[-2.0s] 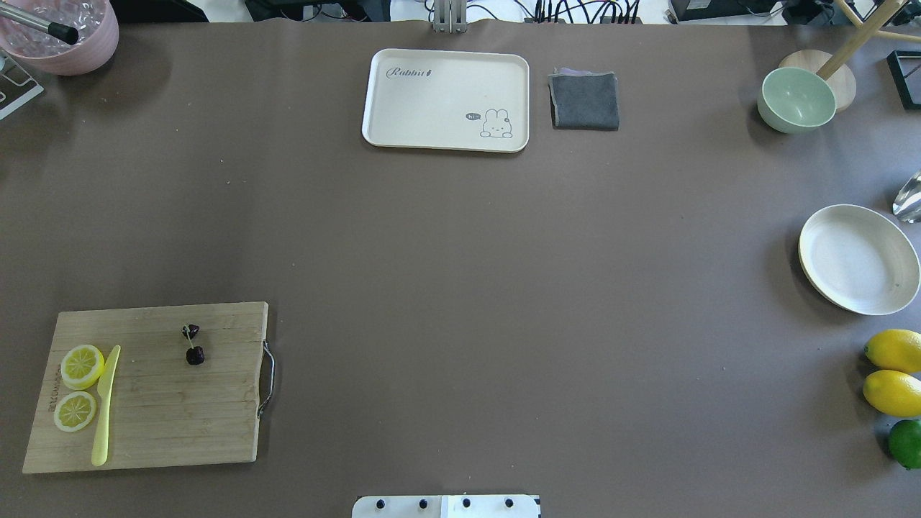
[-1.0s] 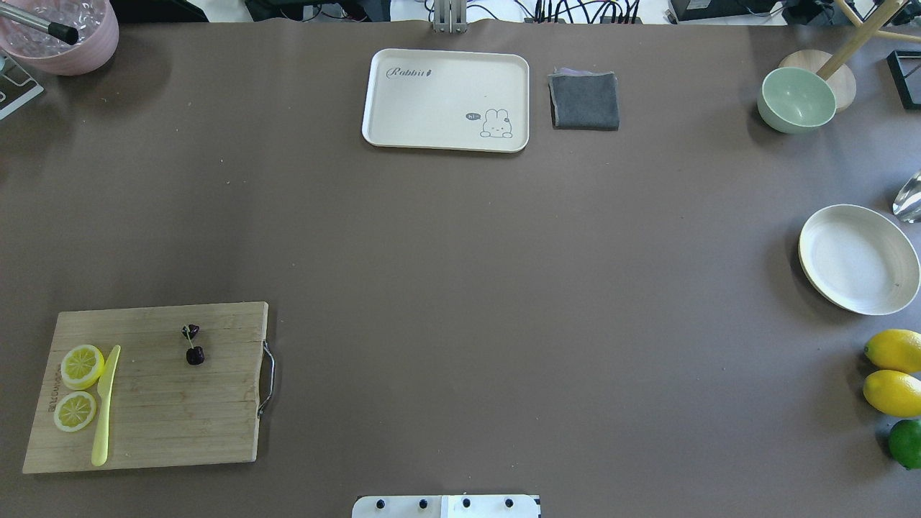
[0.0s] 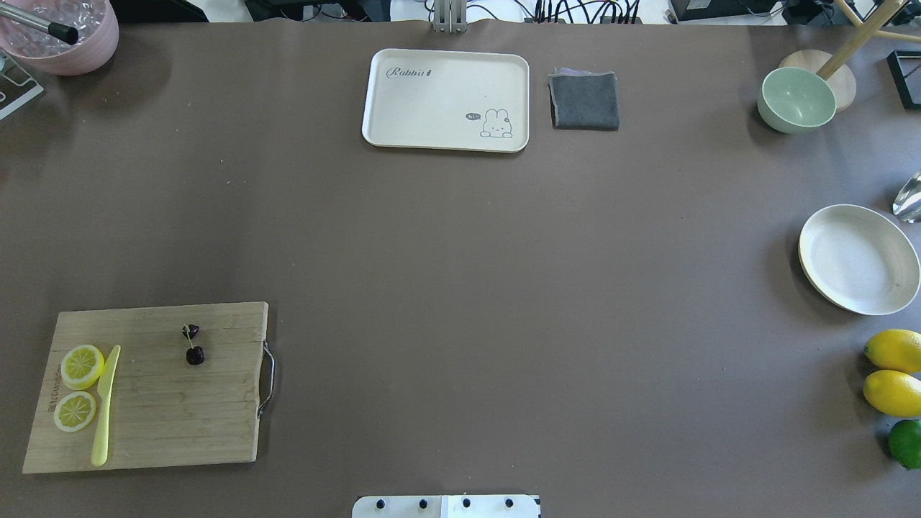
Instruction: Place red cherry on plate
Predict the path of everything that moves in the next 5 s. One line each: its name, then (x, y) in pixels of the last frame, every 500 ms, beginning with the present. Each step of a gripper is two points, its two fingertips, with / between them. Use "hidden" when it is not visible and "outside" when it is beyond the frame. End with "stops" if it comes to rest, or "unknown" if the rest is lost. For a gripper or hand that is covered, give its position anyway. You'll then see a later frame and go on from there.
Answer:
round cream plate: (859, 259) (859, 259) (859, 259) (859, 259) (859, 259) (859, 259) (859, 259) (859, 259) (863, 261) (860, 261) (837, 238)
robot's right gripper: outside outside outside outside outside outside (901, 246)/outside (903, 262)/outside (911, 261)/outside (913, 257)/(916, 257) (901, 235)/(903, 235)

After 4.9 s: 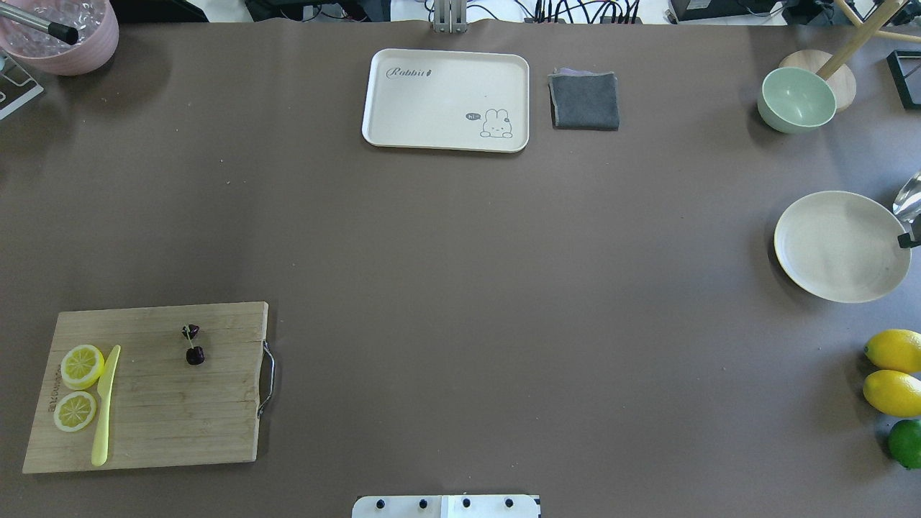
round cream plate: (842, 246) (817, 205) (683, 190) (539, 179) (474, 223) (452, 253) (453, 262) stops
robot's left gripper: outside outside outside outside outside (26, 105)/(73, 108) (100, 111)/(149, 109) (129, 124)/(178, 119) (161, 195)/(218, 190) (168, 269)/(231, 263) (151, 316)/(211, 307)
robot's right gripper: (903, 242)/(905, 242) (881, 207)/(883, 208) (766, 171)/(768, 171) (604, 186)/(606, 187) (532, 230)/(535, 231) (511, 258)/(513, 259) (512, 269)/(514, 269) (498, 269)/(514, 272) (496, 223)/(546, 237) (553, 178)/(602, 193) (584, 158)/(634, 173)

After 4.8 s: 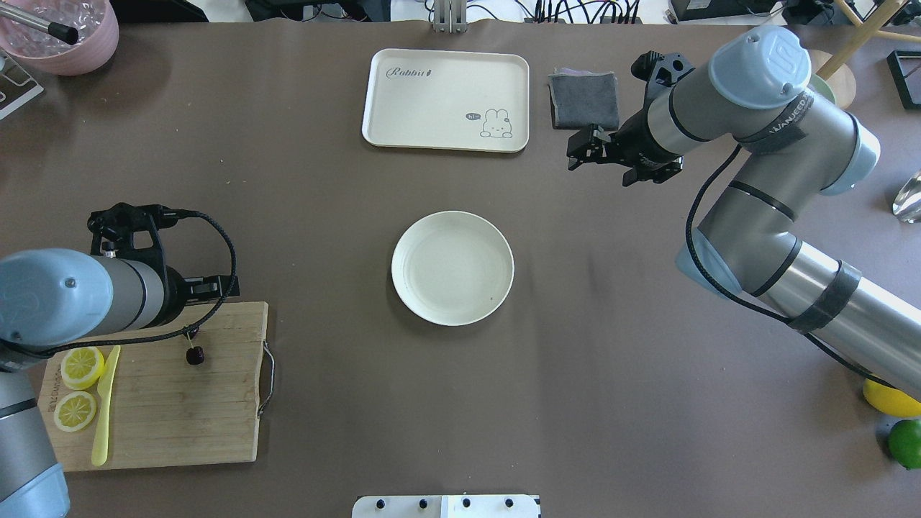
pair of dark red cherries: (193, 344) (193, 344) (193, 344) (192, 342) (188, 311) (238, 246) (326, 218) hidden hidden hidden hidden
robot's left gripper: (163, 299)/(226, 291) (149, 323)/(206, 315) (162, 332)/(204, 327) (182, 331)/(189, 330) (180, 306)/(181, 305) (219, 224)/(220, 223) (316, 200)/(317, 200) (404, 231)/(406, 231) (452, 266)/(453, 266) (453, 270)/(465, 268) (400, 237)/(455, 234)
robot's right gripper: (573, 165)/(623, 180) (591, 156)/(641, 170) (599, 157)/(648, 171) (604, 159)/(653, 172) (610, 151)/(660, 166) (659, 143)/(710, 156) (734, 139)/(788, 147) (787, 143)/(842, 150) (795, 146)/(850, 152) (801, 151)/(856, 158) (812, 152)/(867, 159)

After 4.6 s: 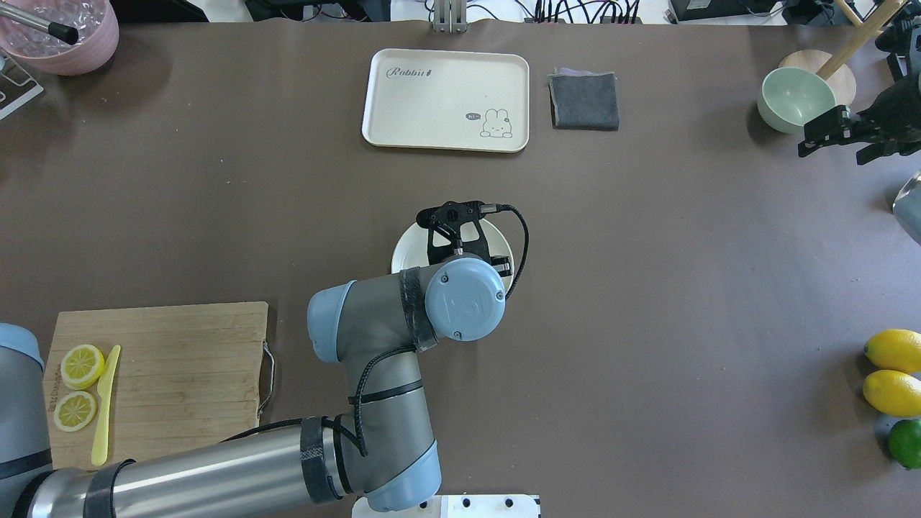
robot's left gripper: (448, 270)/(474, 266) (364, 212)/(421, 213) (201, 102)/(263, 113) (23, 56)/(89, 68) outside outside outside stops
robot's right gripper: (802, 152)/(857, 159) (820, 154)/(876, 160) (907, 166)/outside outside outside outside outside outside outside stops

